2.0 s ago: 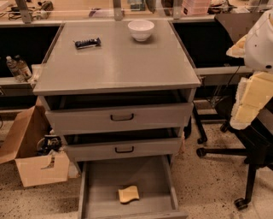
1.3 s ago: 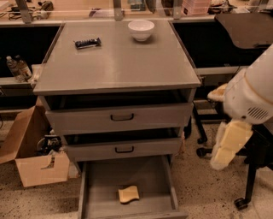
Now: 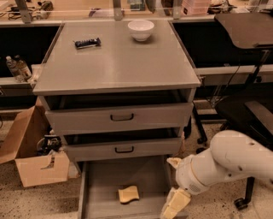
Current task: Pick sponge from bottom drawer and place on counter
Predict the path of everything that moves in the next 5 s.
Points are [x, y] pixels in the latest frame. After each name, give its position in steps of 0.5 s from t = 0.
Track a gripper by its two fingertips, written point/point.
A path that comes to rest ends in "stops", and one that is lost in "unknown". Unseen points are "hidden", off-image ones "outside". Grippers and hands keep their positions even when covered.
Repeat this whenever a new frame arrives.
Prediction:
robot gripper: [168, 160]/[164, 217] [162, 164]/[156, 217] [155, 167]/[148, 215] [150, 169]/[141, 212] [147, 168]/[139, 206] [144, 168]/[135, 203] [140, 170]/[132, 203] [138, 173]/[130, 204] [136, 175]/[128, 204] [135, 178]/[128, 204] [134, 181]/[128, 200]

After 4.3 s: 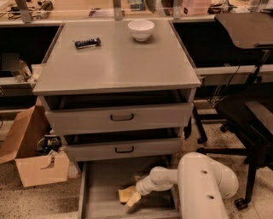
yellow sponge: [129, 194] [129, 194] [130, 193] [131, 192] [133, 191] [131, 186] [130, 181] [131, 175] [131, 166] [131, 157] [131, 149]
robot gripper: [135, 177]/[128, 205] [134, 180]/[128, 201] [134, 181]/[130, 199] [135, 180]/[132, 198] [136, 180]/[134, 197] [134, 174]/[133, 193] [132, 168]/[131, 188] [133, 161]/[131, 182] [133, 152]/[131, 173] [134, 143]/[132, 164] [134, 134]/[132, 157]

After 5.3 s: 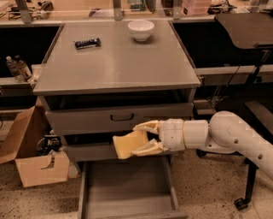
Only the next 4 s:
yellow sponge: [131, 144] [139, 112] [154, 66] [156, 60] [155, 44] [154, 43] [154, 47] [156, 53] [157, 52]
robot gripper: [134, 129]/[132, 152] [143, 98]/[139, 121] [160, 53]/[151, 76] [162, 46]/[152, 68] [163, 32]/[151, 50] [162, 32]/[150, 46] [161, 39]/[151, 48] [161, 46]/[152, 54] [161, 45]/[152, 53]

